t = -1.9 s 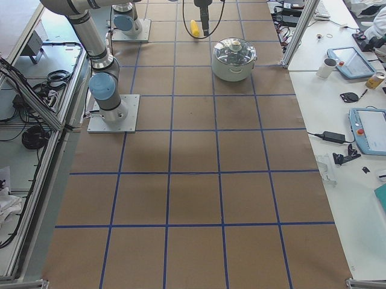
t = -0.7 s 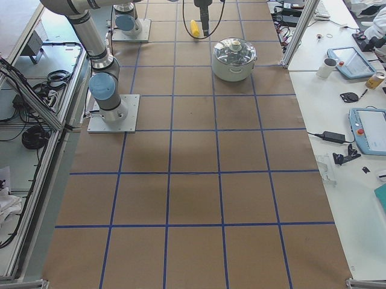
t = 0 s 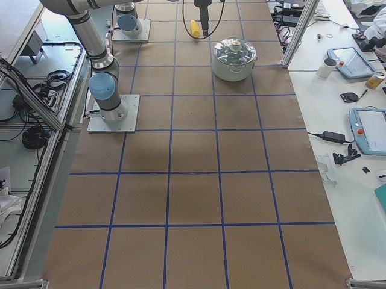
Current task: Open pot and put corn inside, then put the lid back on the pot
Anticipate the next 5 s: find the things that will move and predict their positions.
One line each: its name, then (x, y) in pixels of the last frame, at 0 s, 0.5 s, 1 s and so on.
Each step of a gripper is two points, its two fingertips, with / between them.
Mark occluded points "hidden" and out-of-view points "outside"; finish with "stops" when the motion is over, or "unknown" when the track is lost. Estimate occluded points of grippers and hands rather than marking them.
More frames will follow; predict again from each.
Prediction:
robot's left gripper: outside outside outside (194, 1)/(207, 3) (189, 5)/(202, 8) (188, 11)/(200, 14) (188, 20)/(200, 21) (191, 25)/(203, 26) (189, 30)/(200, 30) stops
robot's right gripper: (206, 26)/(207, 37) (206, 26)/(207, 37) (206, 26)/(207, 37) (206, 26)/(207, 37) (206, 26)/(207, 37) (220, 27)/(222, 38) (239, 34)/(240, 45) (243, 40)/(243, 51) (241, 42)/(241, 52) (239, 44)/(239, 53) (238, 46)/(238, 52)

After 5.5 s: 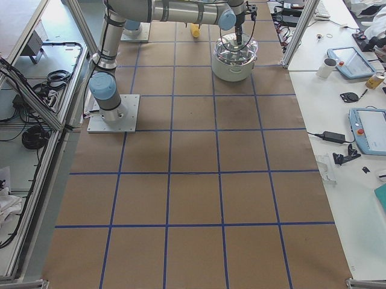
glass pot lid: (236, 47) (231, 37) (211, 38) (206, 37) stops
yellow corn cob: (195, 28) (193, 29) (197, 19) hidden hidden (236, 4) (236, 20) (236, 36) (235, 50) (235, 53) (236, 57)
robot's left gripper: (187, 32)/(198, 33) (188, 33)/(198, 33) (193, 31)/(197, 31) (206, 10)/(211, 10) (215, 2)/(220, 1) (234, 7)/(238, 6) (238, 26)/(243, 25) (234, 44)/(239, 43) (232, 50)/(237, 50) (233, 50)/(238, 50) (229, 46)/(243, 45)
robot's right gripper: (239, 42)/(240, 47) (235, 30)/(236, 36) (214, 30)/(214, 36) (209, 29)/(210, 36) stops

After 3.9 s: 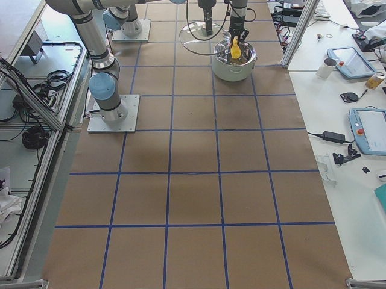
glass pot lid: (205, 37) (205, 37) (205, 37) (206, 37) (219, 38) (230, 38) (232, 42) (234, 45) (235, 48) stops
yellow corn cob: (235, 49) (235, 52) (236, 56) (236, 60) stops
robot's left gripper: (232, 50)/(237, 49) (233, 50)/(238, 50) (230, 48)/(242, 47) (228, 33)/(244, 31) (229, 3)/(245, 1) outside outside outside outside outside outside
robot's right gripper: (209, 30)/(210, 36) (209, 30)/(210, 36) (209, 30)/(209, 36) (209, 30)/(210, 36) (216, 30)/(217, 36) (236, 32)/(237, 37) (239, 37)/(239, 42) (238, 40)/(239, 45) (237, 43)/(238, 49) stops

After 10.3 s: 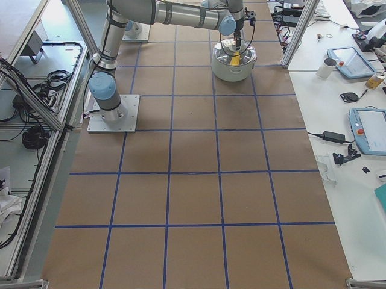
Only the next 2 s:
robot's right gripper: (238, 46)/(239, 52) (238, 42)/(240, 52) (239, 33)/(241, 44) (215, 28)/(215, 39) (208, 28)/(208, 39)

